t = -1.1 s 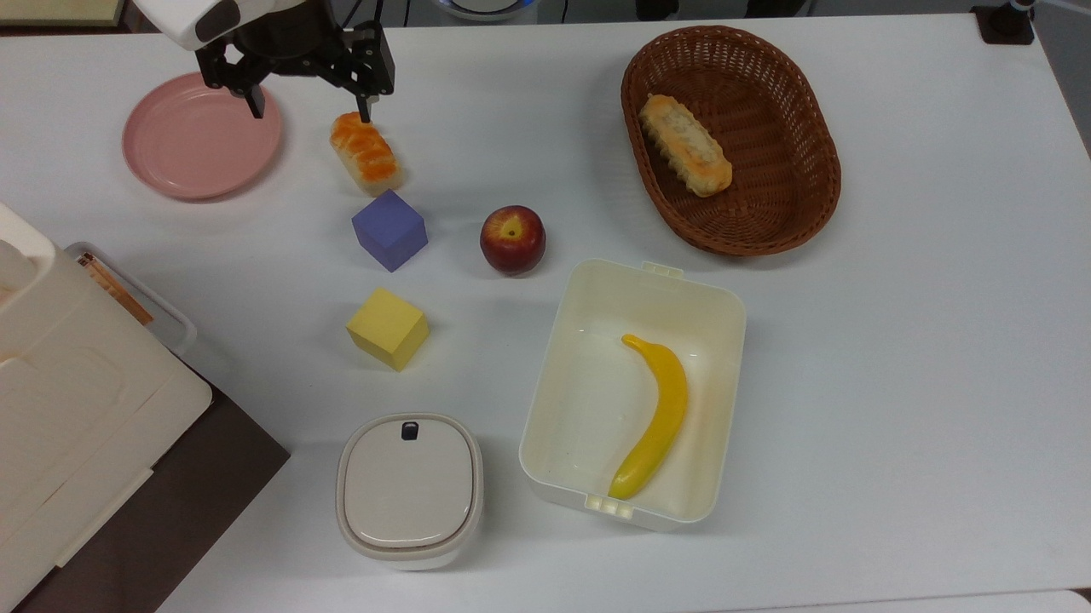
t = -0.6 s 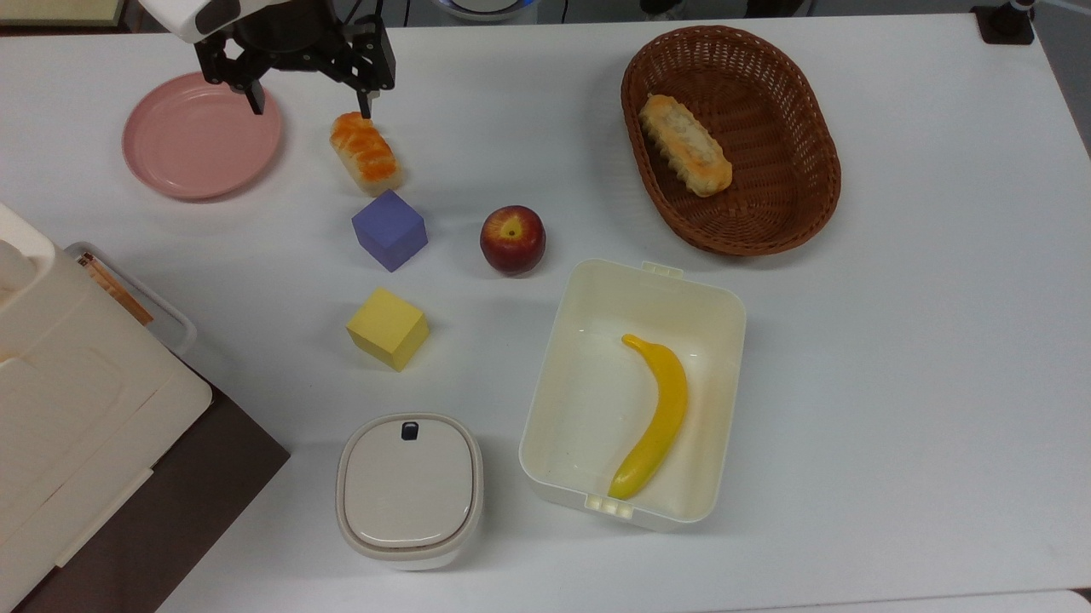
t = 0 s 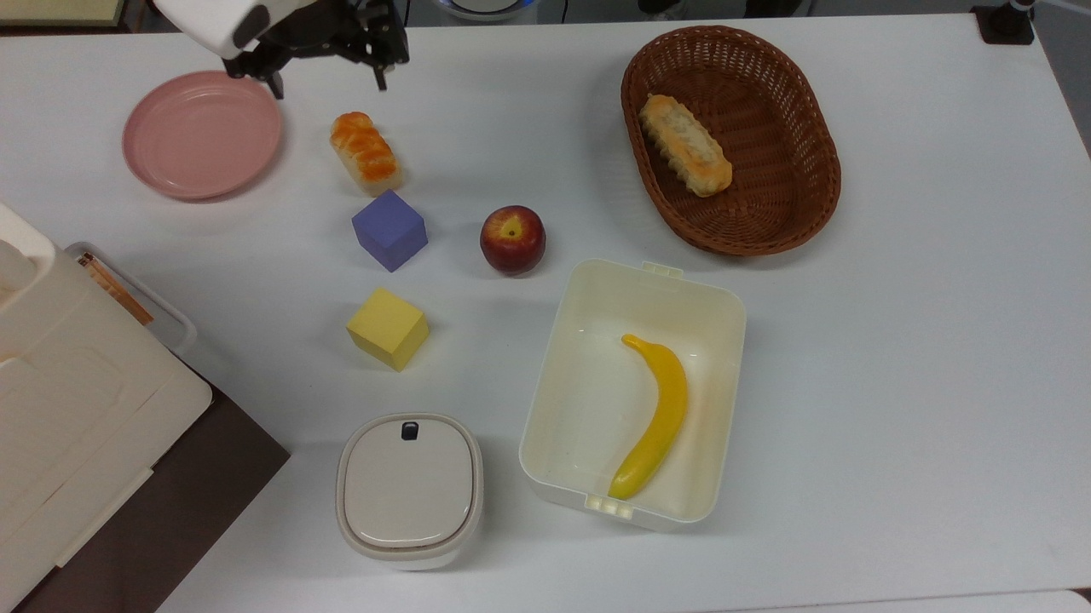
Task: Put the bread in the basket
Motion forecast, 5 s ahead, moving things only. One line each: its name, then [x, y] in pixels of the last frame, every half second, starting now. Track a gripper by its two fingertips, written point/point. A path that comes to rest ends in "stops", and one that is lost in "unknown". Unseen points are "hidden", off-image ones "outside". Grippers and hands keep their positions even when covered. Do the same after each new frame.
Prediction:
orange-glazed bread roll: [365, 152] [365, 152] [365, 152] [365, 152] [365, 152] [363, 153] [358, 147] [398, 116] [554, 86] [688, 149] [763, 185]
gripper: [283, 88]/[377, 80] [304, 88]/[388, 69] [303, 121]/[378, 100] [317, 150]/[385, 127] [331, 166]/[386, 146] [356, 158]/[363, 155] [350, 151]/[356, 149] [379, 105]/[384, 103] [532, 71]/[538, 69] [693, 63]/[706, 59] [604, 88]/[683, 75]

